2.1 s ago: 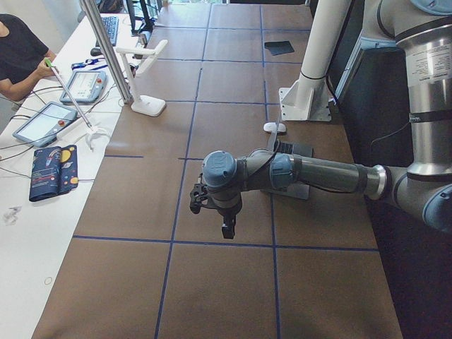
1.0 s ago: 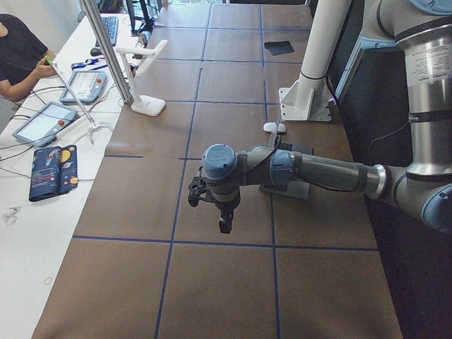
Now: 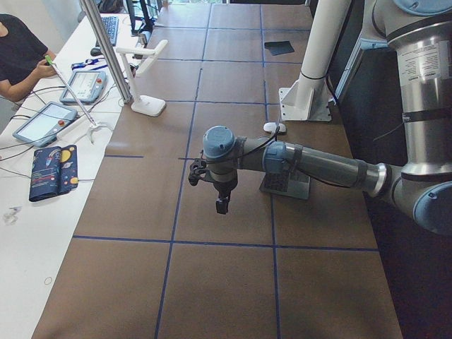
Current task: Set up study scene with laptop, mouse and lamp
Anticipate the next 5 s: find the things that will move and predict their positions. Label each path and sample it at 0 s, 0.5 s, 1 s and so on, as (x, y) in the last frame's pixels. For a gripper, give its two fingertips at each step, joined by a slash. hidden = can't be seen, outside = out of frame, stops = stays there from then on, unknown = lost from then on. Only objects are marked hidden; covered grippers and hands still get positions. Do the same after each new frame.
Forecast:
grey open laptop: (285, 167) (285, 167) (285, 167) (285, 167) (285, 167) (285, 167) (285, 167) (281, 167) (269, 169) (254, 167) (229, 152)
robot's left gripper: (226, 211)/(232, 188) (236, 178)/(236, 157) (255, 151)/(247, 133) (267, 137)/(254, 123) (279, 132)/(262, 121) (284, 134)/(266, 125) (288, 139)/(270, 131) (284, 140)/(272, 135) (264, 137)/(263, 136) (247, 134)/(245, 133) (220, 119)/(219, 118)

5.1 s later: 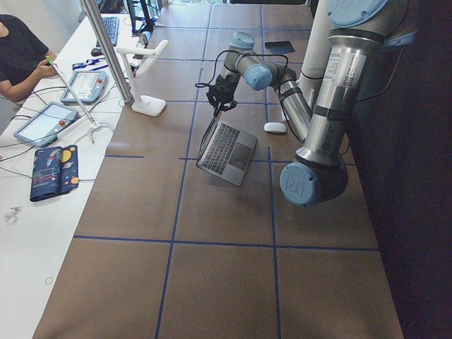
grey open laptop: (225, 150) (218, 134) (212, 118) (206, 105) stops
robot's left gripper: (216, 116)/(215, 116) (194, 100)/(193, 100) (191, 83)/(190, 83) (196, 75)/(195, 75) (195, 76)/(195, 76) (193, 78)/(191, 77) (195, 74)/(182, 69) (203, 74)/(190, 67) (210, 77)/(197, 69) (218, 85)/(206, 76) (240, 89)/(229, 78)
robot's right gripper: (233, 4)/outside (233, 4)/outside (233, 4)/outside (233, 4)/outside (233, 4)/outside (233, 4)/(231, 0) (233, 5)/(231, 1) (235, 13)/(234, 10) (246, 28)/(246, 25) (256, 35)/(255, 30) (263, 41)/(262, 37)

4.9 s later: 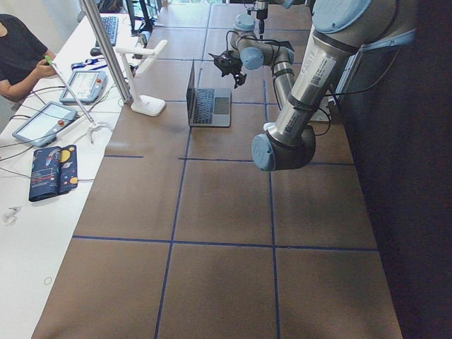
black mouse pad: (279, 47) (279, 47) (279, 47) (279, 47) (279, 47) hidden hidden hidden (215, 72) (211, 75) (211, 76)
robot's left gripper: (236, 88)/(225, 78) (249, 92)/(238, 80) (250, 91)/(239, 79) (251, 90)/(239, 77) (251, 89)/(239, 76) (251, 91)/(240, 78) (258, 104)/(249, 91) (271, 118)/(264, 105) (278, 119)/(272, 106) (286, 122)/(282, 109) (284, 127)/(284, 115)
robot's right gripper: (261, 40)/(260, 35) (268, 45)/(267, 40) (270, 45)/(269, 41) (270, 45)/(269, 42) (269, 45)/(269, 45) (261, 48)/(261, 48) (246, 52)/(246, 52) (228, 59)/(228, 59) (209, 66)/(209, 66) (204, 70)/(204, 70) (202, 68)/(203, 67)

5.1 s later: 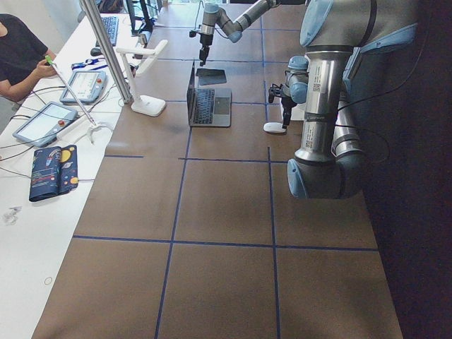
white computer mouse: (275, 128) (275, 128) (275, 128) (275, 128) (275, 128) (271, 122) (263, 109) (254, 96) (240, 84) (224, 73) (211, 68)
robot's left gripper: (284, 128)/(284, 116) (280, 129)/(282, 117) (276, 132)/(278, 120) (274, 132)/(275, 120) (273, 133)/(274, 121) (272, 133)/(273, 125) (268, 127)/(268, 119) (255, 103)/(256, 95) (239, 88)/(240, 80) (220, 77)/(219, 70) (209, 72)/(209, 65)
robot's right gripper: (201, 67)/(203, 65) (200, 53)/(204, 51) (200, 51)/(205, 50) (200, 51)/(205, 50) (201, 51)/(205, 50) (201, 51)/(205, 49) (202, 50)/(206, 49) (202, 46)/(207, 45) (203, 44)/(208, 43) stops

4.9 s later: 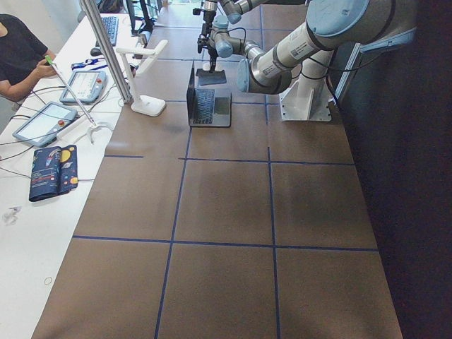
robot's left gripper: (211, 73)/(211, 65) (206, 75)/(207, 68) (208, 77)/(209, 70) (210, 77)/(211, 70) (211, 78)/(212, 69) (210, 73)/(212, 63) (213, 67)/(215, 56) (217, 72)/(219, 60) (217, 85)/(220, 73) (206, 113)/(213, 101) (190, 152)/(201, 139)
robot's right gripper: (204, 43)/(209, 42) (206, 43)/(210, 41) (206, 43)/(210, 41) (206, 43)/(210, 41) (206, 42)/(210, 41) (206, 42)/(211, 41) (205, 39)/(210, 38) (204, 33)/(209, 33) (206, 26)/(211, 26) (216, 20)/(218, 18) (224, 9)/(222, 4)

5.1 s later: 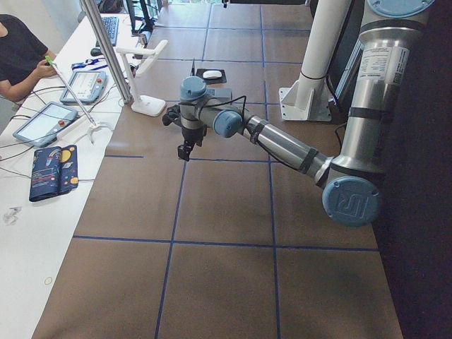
robot's left gripper: (187, 159)/(199, 145) (175, 216)/(190, 197) (186, 241)/(196, 217) (208, 245)/(212, 219) (206, 243)/(209, 217) (205, 249)/(206, 223) (199, 242)/(201, 217) (194, 239)/(197, 213) (197, 242)/(201, 217) stops
robot's right gripper: (225, 8)/(223, 4) (227, 7)/(225, 3) (227, 10)/(225, 5) (228, 10)/(226, 5) (229, 8)/(228, 3) (228, 7)/(228, 2) (228, 1)/outside outside stops

